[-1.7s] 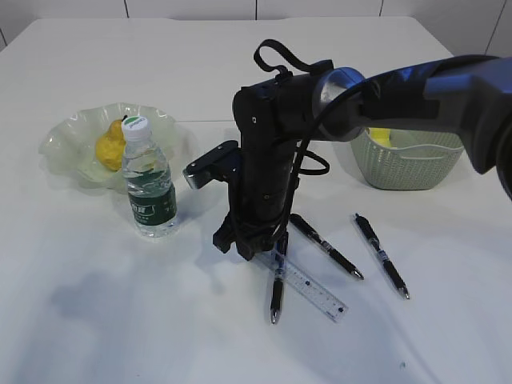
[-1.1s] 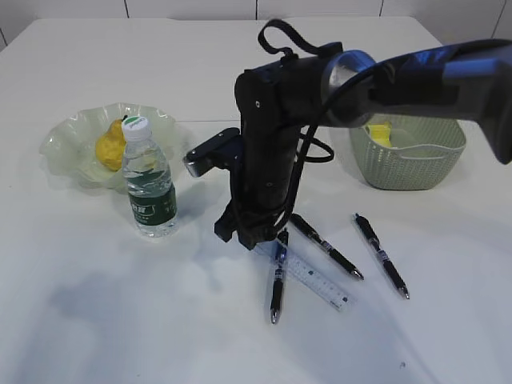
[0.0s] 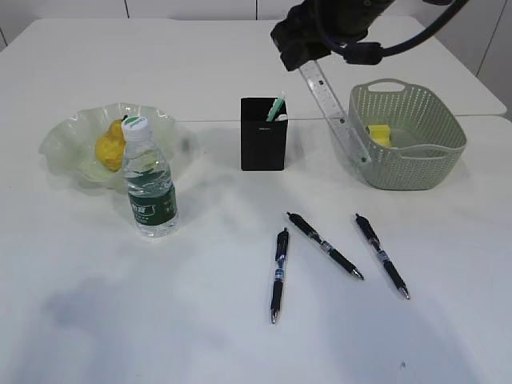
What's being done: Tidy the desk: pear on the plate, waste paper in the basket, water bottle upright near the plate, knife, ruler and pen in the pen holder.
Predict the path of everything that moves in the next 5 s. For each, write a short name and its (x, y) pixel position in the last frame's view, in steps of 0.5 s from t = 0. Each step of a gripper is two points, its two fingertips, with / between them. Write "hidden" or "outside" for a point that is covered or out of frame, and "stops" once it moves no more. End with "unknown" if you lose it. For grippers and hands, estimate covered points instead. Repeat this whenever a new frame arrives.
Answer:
clear plastic ruler: (333, 108) (299, 84) (286, 77) (278, 74) (270, 70) (264, 89) (258, 120) stops
robot's right gripper: (295, 63)/(313, 55) (274, 35)/(292, 27) (295, 24)/(313, 25) (283, 10)/(300, 13) (280, 25)/(296, 29) (266, 58)/(281, 60) (256, 64)/(279, 67) (256, 46)/(281, 48) (310, 30)/(340, 28) (374, 71)/(410, 65) (389, 194)/(423, 187)

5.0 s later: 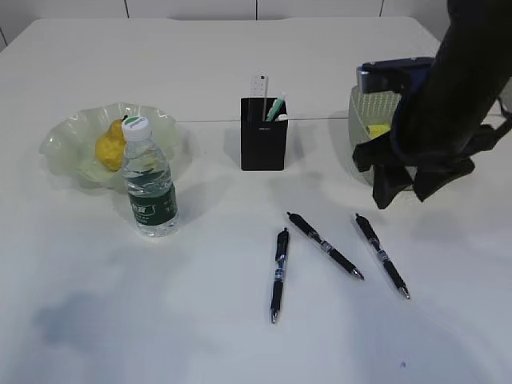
black pen: (382, 255) (382, 255) (382, 255) (380, 256) (378, 257) (375, 258) (356, 202) (336, 143) (303, 105) (269, 68) (263, 63)
robot's right gripper: (386, 198)/(420, 191) (372, 241)/(403, 235) (368, 222)/(397, 217) (366, 236)/(395, 231) (362, 242)/(386, 239) (368, 242)/(377, 240) (367, 232)/(373, 231) (336, 131)/(343, 131) (299, 42)/(306, 42) (274, 53)/(280, 54) (268, 43)/(273, 43)

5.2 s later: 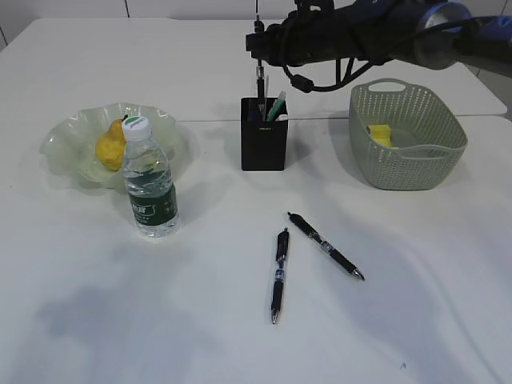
black pen: (260, 63) (259, 83) (255, 125) stops
robot's right gripper: (267, 54)/(272, 54) (265, 69)/(271, 69) (256, 76)/(271, 74) (252, 55)/(267, 55) (302, 20)/(322, 19) (330, 101)/(352, 93) (312, 182)/(331, 171) (313, 224)/(332, 211) (311, 235)/(329, 221) (318, 232)/(336, 219) (316, 233)/(333, 220)

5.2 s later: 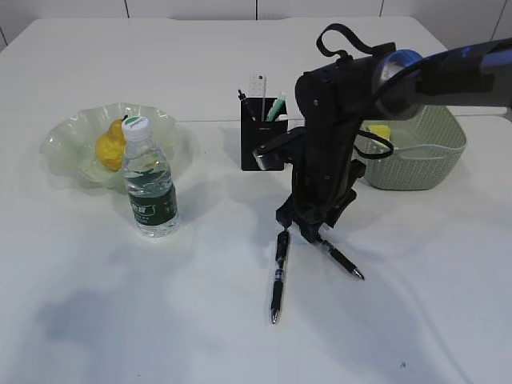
black pen: (326, 246) (326, 246) (326, 246) (327, 246) (327, 243) (320, 208) (295, 122) (267, 54) (263, 62) (264, 80) (263, 98)
robot's right gripper: (315, 235)/(333, 222) (314, 237)/(331, 224) (314, 238)/(328, 227) (319, 239)/(326, 233) (320, 239)/(324, 236) (312, 205)/(316, 203) (287, 112)/(292, 110) (267, 37)/(273, 36) (270, 51)/(275, 51) (270, 72)/(275, 72) (267, 80)/(276, 80)

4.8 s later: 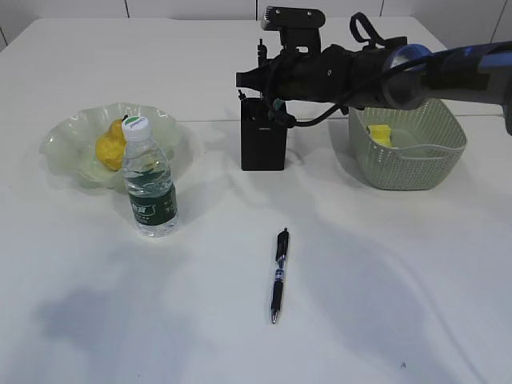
black pen: (265, 90) (260, 110) (258, 119) stops
robot's right gripper: (270, 79)/(275, 79) (264, 81)/(279, 80) (260, 73)/(276, 72) (291, 94)/(310, 93) (287, 138)/(317, 138) (265, 205)/(295, 205) (268, 236)/(297, 237) (272, 235)/(301, 236) (274, 237)/(302, 237) (275, 245)/(302, 246) (284, 248)/(297, 248)

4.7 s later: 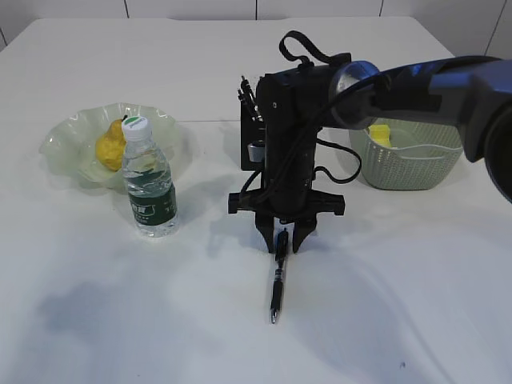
black pen: (279, 275) (288, 260) (297, 245) (306, 209) (316, 203) (307, 144) (281, 77) (264, 70) (261, 87) (260, 111) (260, 122)
robot's right gripper: (278, 245)/(299, 246) (287, 249)/(294, 249) (291, 223)/(298, 222) (296, 178)/(303, 176) (313, 189)/(320, 187) (312, 116)/(319, 115) (283, 43)/(289, 42) (264, 26)/(270, 24) (265, 56)/(271, 54) (264, 70)/(271, 68) (259, 73)/(281, 67)

